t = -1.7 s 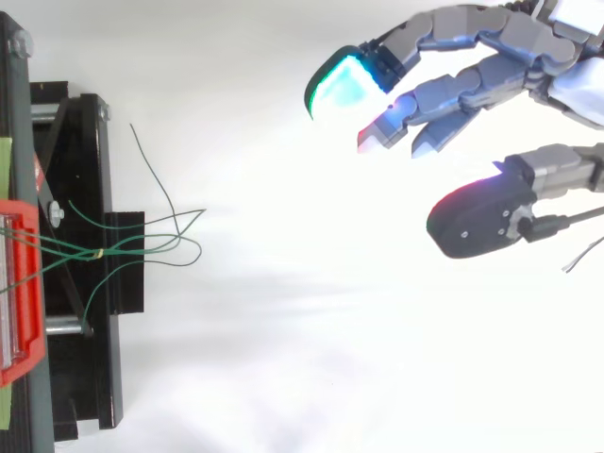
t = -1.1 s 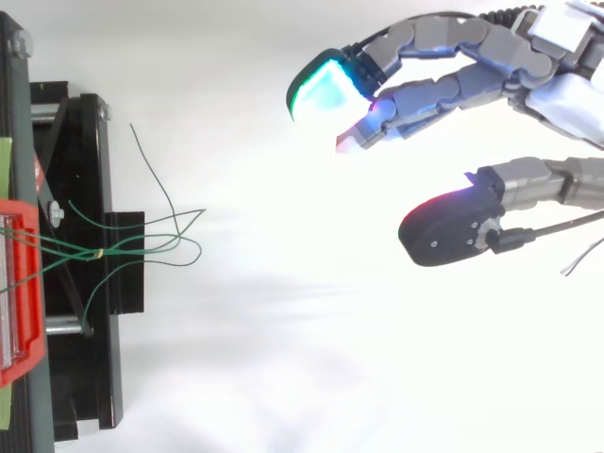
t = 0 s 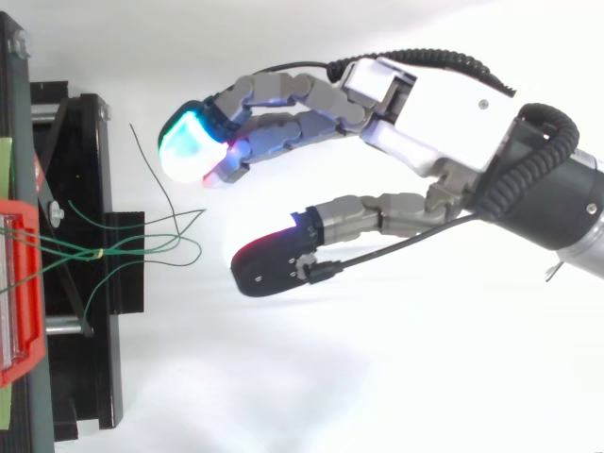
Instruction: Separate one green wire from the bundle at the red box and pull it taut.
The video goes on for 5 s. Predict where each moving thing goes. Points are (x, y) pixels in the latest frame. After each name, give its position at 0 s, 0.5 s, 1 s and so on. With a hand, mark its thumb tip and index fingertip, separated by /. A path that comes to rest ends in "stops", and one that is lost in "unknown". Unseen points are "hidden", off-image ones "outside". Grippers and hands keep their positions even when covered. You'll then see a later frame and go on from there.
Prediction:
green wire bundle: (109, 242) (109, 242) (112, 246) (122, 269) (120, 288) (123, 293) (129, 291) (132, 281) (131, 266) (130, 262) (133, 259)
five-fingered robot hand: (227, 265)/(179, 177) (188, 277)/(150, 202) (153, 297)/(123, 232) (136, 349)/(102, 287) (122, 382)/(83, 325) (116, 377)/(96, 338) (109, 376)/(102, 348) (104, 344)/(108, 342) (94, 307)/(108, 326) (84, 302)/(104, 320) (83, 297)/(107, 318)

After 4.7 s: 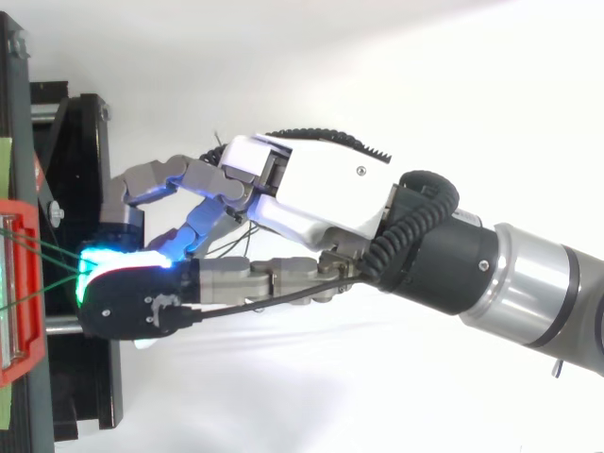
green wire bundle: (130, 262) (135, 256) (140, 251) (142, 247) (142, 247) (146, 245) (148, 242) (151, 239) (154, 236) stops
five-fingered robot hand: (83, 300)/(105, 321) (83, 294)/(109, 315) (84, 288)/(113, 310) (88, 299)/(117, 308) (96, 313)/(122, 306) (99, 288)/(129, 303) (102, 277)/(134, 299) (104, 272)/(137, 294) (107, 267)/(141, 289) stops

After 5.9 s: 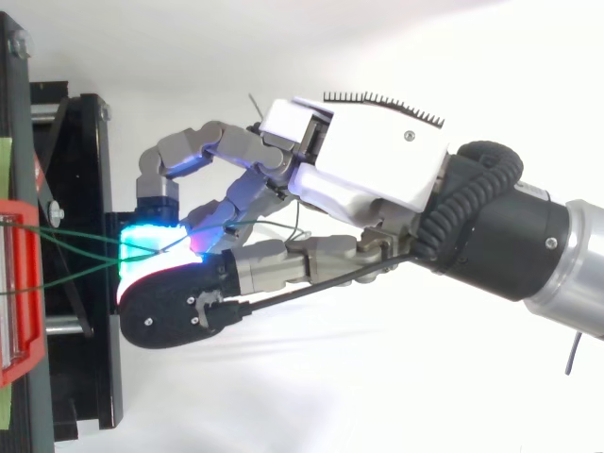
green wire bundle: (156, 243) (157, 228) (157, 228) (154, 211) (151, 196) (154, 194) (154, 195) (160, 203) (162, 216) (160, 217) (161, 238)
five-fingered robot hand: (119, 307)/(148, 296) (115, 245)/(154, 301) (115, 237)/(154, 302) (109, 235)/(144, 272) (104, 240)/(137, 248) (103, 205)/(137, 254) (111, 229)/(146, 246) (123, 270)/(151, 256) (111, 195)/(155, 273) (107, 251)/(148, 273) (116, 288)/(151, 277)

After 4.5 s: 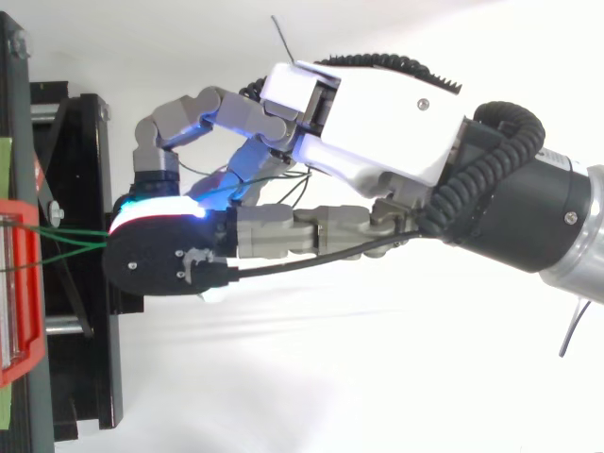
green wire bundle: (160, 217) (161, 238) (166, 259) (167, 284) (167, 287) (164, 292) (168, 289) stops
five-fingered robot hand: (107, 251)/(148, 273) (116, 288)/(151, 277) (126, 281)/(157, 286) (133, 343)/(160, 325) (136, 352)/(162, 329) (128, 334)/(161, 330) (124, 327)/(161, 331) (128, 342)/(160, 332) (132, 357)/(159, 332) (139, 369)/(160, 331) (143, 355)/(167, 325)

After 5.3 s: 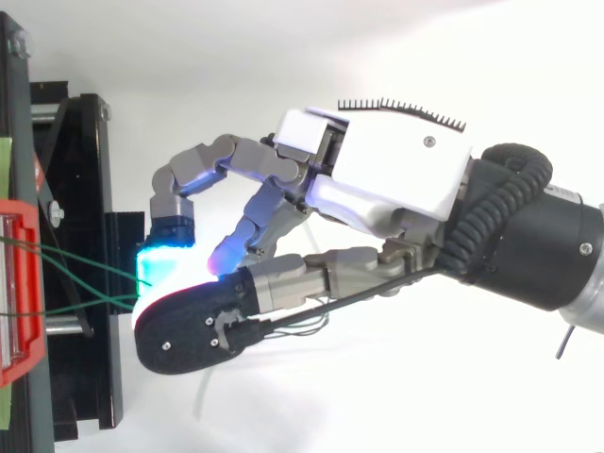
green wire bundle: (170, 298) (172, 279) (173, 281) (176, 272) (176, 270) (176, 270) (177, 269) (179, 268) (181, 266) (184, 265) (185, 262)
five-fingered robot hand: (134, 331)/(169, 321) (129, 312)/(168, 321) (130, 322)/(164, 325) (137, 335)/(162, 320) (146, 345)/(165, 317) (145, 338)/(168, 315) (142, 327)/(171, 313) (144, 322)/(175, 310) (149, 320)/(180, 305) (155, 319)/(185, 300) (158, 308)/(190, 296)

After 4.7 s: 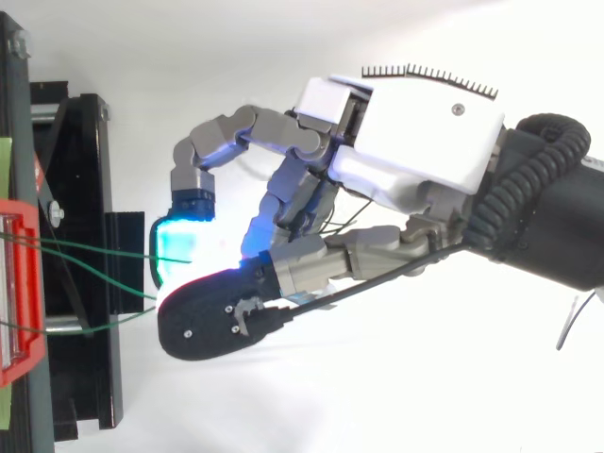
green wire bundle: (185, 264) (186, 261) (186, 258) (187, 256) (187, 257) (184, 261) (180, 265) (180, 268) (177, 273) (177, 277) (177, 282)
five-fingered robot hand: (157, 318)/(187, 298) (158, 301)/(191, 294) (160, 283)/(196, 290) (161, 269)/(200, 286) (161, 271)/(202, 287) (162, 276)/(200, 289) (164, 283)/(195, 288) (168, 303)/(198, 294) (170, 309)/(200, 297) (169, 311)/(201, 298) (167, 306)/(198, 294)

